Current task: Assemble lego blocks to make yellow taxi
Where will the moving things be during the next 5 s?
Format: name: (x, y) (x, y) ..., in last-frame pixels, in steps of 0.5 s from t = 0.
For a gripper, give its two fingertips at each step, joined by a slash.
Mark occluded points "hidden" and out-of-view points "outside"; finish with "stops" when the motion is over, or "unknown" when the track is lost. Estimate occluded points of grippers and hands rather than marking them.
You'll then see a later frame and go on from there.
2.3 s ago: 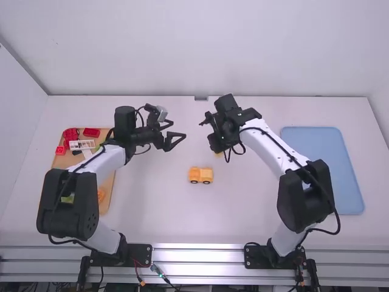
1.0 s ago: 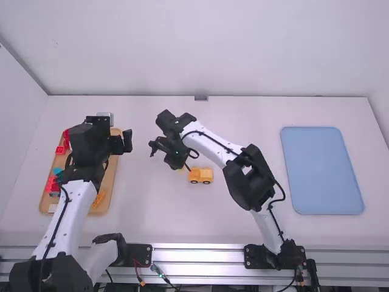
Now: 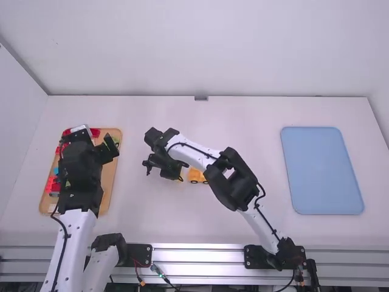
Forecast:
robot's left gripper: (80, 145)/(108, 135) (80, 145)/(108, 135) (80, 145)/(108, 135) (89, 140)/(117, 133) (106, 137)/(132, 136) (146, 139)/(160, 154) (184, 152)/(182, 176) (182, 155)/(181, 177) (179, 161)/(178, 183) (180, 166)/(179, 183) (180, 168)/(179, 183)
robot's right gripper: (173, 177)/(174, 171) (173, 173)/(175, 167) (172, 176)/(174, 164) (168, 175)/(173, 153) (182, 143)/(195, 122) (209, 153)/(227, 135) (211, 172)/(220, 150) (209, 177)/(216, 154) (204, 178)/(210, 156) stops

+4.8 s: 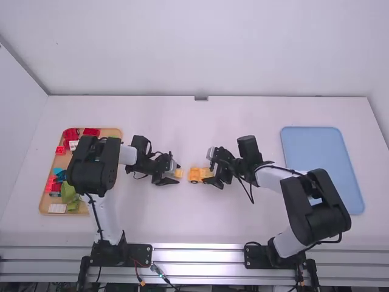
small yellow lego block: (177, 173) (177, 173) (177, 173) (178, 172) (183, 168) (192, 170) (194, 173) (196, 174) stops
robot's left gripper: (180, 168)/(179, 182) (180, 168)/(179, 180) (179, 171)/(179, 177) (179, 170)/(179, 176) (186, 165)/(185, 172) (195, 166)/(194, 173) (195, 168)/(195, 175) (196, 170)/(196, 177) stops
robot's right gripper: (203, 179)/(208, 157) (203, 179)/(209, 156) (203, 179)/(209, 157) (203, 179)/(209, 157) (203, 183)/(207, 161) (202, 185)/(205, 164) (202, 185)/(203, 165) (202, 183)/(203, 168) (203, 187)/(204, 169) (203, 184)/(204, 171) (203, 185)/(204, 172)

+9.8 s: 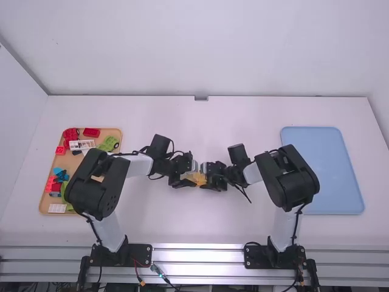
robot's left gripper: (196, 169)/(196, 184) (197, 172)/(197, 179) (197, 172)/(196, 178) (197, 165)/(196, 184) (197, 167)/(197, 168) (195, 177)/(195, 177) (196, 177)/(196, 177) (196, 177)/(196, 177) (192, 166)/(195, 183) (150, 126)/(170, 139) (119, 140)/(144, 140)
robot's right gripper: (201, 186)/(201, 172) (201, 186)/(201, 173) (201, 185)/(201, 172) (201, 185)/(201, 172) (201, 185)/(201, 172) (201, 186)/(201, 172) (200, 186)/(200, 173) (201, 186)/(201, 173) (201, 180)/(202, 167) (200, 184)/(201, 167) (206, 185)/(209, 164)

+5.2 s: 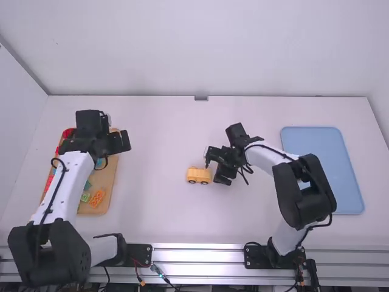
robot's left gripper: (103, 146)/(128, 140) (61, 175)/(90, 165) (72, 177)/(97, 184) (89, 184)/(107, 192) (88, 188)/(108, 195) (88, 189)/(107, 197) (91, 192)/(106, 198) (92, 197)/(106, 201) (89, 195)/(103, 200) (94, 201)/(102, 204) (94, 200)/(101, 203)
robot's right gripper: (215, 181)/(219, 160) (219, 171)/(224, 149) (221, 161)/(227, 139) (222, 159)/(228, 136) (222, 158)/(228, 136) (221, 157)/(227, 135) (221, 156)/(227, 134) stops

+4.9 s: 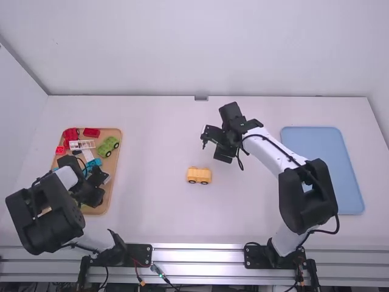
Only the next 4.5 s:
long orange-yellow lego block: (97, 198) (115, 174) (134, 149) (153, 130) (173, 130) (185, 130) stops
robot's left gripper: (94, 200)/(101, 203) (91, 186)/(98, 188) (113, 156)/(119, 159) (158, 129)/(161, 135) (187, 131)/(188, 138) (188, 129)/(189, 136) (188, 129)/(189, 136) (188, 129)/(189, 136) (188, 129)/(189, 136) (188, 121)/(190, 145)
robot's right gripper: (218, 155)/(224, 132) (218, 155)/(224, 132) (211, 150)/(217, 127) (189, 140)/(196, 118) (186, 144)/(184, 118) (188, 141)/(185, 120) (182, 138)/(180, 123) (182, 136)/(181, 124) (184, 133)/(183, 124) (184, 132)/(183, 124)

